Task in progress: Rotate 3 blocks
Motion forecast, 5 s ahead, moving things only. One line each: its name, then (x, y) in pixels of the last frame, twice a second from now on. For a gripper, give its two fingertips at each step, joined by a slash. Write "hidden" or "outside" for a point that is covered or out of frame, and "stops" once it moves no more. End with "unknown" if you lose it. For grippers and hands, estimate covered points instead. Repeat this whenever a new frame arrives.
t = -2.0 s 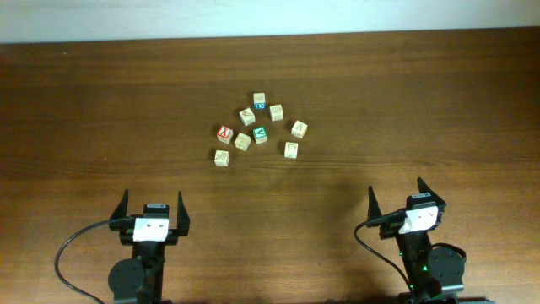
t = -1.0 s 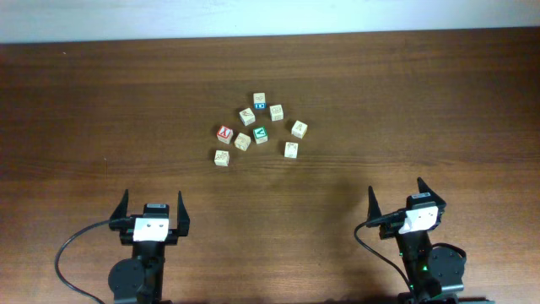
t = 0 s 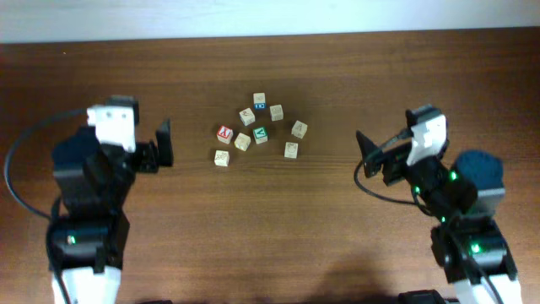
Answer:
wooden block with yellow side: (299, 129) hidden hidden hidden (292, 190) (293, 194) (293, 194) (295, 194) (300, 193) stops
plain wooden picture block: (291, 150) (291, 150) (291, 150) (291, 150) hidden hidden hidden (273, 203) (280, 198) stops
green V letter block: (260, 135) (260, 135) (260, 135) (260, 135) (260, 135) (260, 135) (260, 135) (260, 135) hidden hidden (262, 203)
robot's left gripper: (111, 116)/(165, 120) (129, 94)/(175, 95) stops
robot's right gripper: (358, 131)/(402, 111) (298, 108)/(323, 105) (291, 123)/(314, 129) (296, 128)/(306, 129) (286, 186)/(294, 186) (280, 160)/(301, 162) (288, 149)/(295, 149) (277, 196)/(285, 195) (265, 175)/(283, 173) (256, 133)/(264, 130) (257, 200)/(267, 199)

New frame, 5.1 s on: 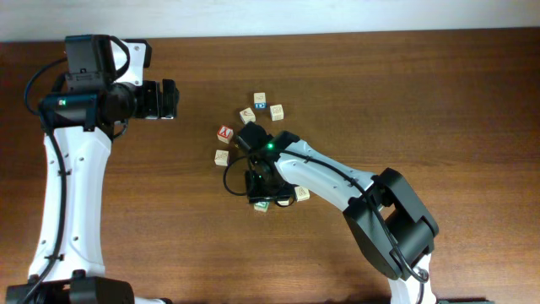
wooden block with yellow side: (301, 193) hidden hidden hidden (310, 193) (310, 193) (310, 193) (306, 190) (286, 183) (283, 187) (283, 187)
plain wooden picture block: (283, 198) (283, 198) (287, 196) (292, 195) (296, 193) (297, 193) (298, 193) (294, 192) (279, 189) stops
green V letter block: (262, 203) (262, 203) (269, 200) (277, 196) (283, 193) (284, 193) (285, 193) (281, 193) (273, 194) (281, 197) (282, 197)
robot's left gripper: (130, 94)/(175, 95) (130, 94)/(175, 95) (130, 94)/(175, 95) (133, 94)/(178, 95) (242, 162)/(242, 162) (274, 191)/(274, 191) (276, 191)/(276, 191) (274, 191)/(274, 191) (264, 193)/(264, 193) (263, 183)/(263, 183) (108, 144)/(164, 133)
robot's right gripper: (254, 200)/(270, 198) (238, 206)/(246, 203) (259, 199)/(266, 197) (330, 158)/(335, 159) (331, 188)/(331, 188) (325, 190)/(325, 190) (319, 195)/(319, 195) (315, 191)/(315, 191) (289, 184)/(289, 184) (286, 186)/(286, 186) (383, 169)/(436, 160)

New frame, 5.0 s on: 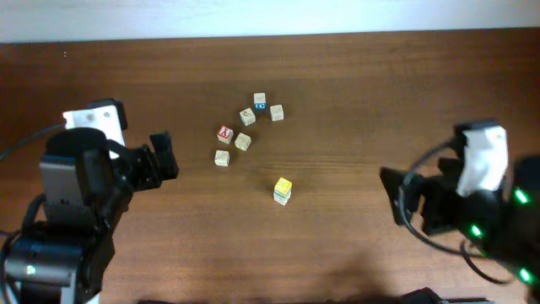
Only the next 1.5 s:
robot's left gripper: (108, 144)/(164, 133) (105, 146)/(162, 134) (105, 146)/(162, 134) (120, 170)/(172, 166)
robot's right gripper: (383, 169)/(436, 160) (424, 140)/(481, 142) (381, 184)/(424, 181) (381, 184)/(424, 181)

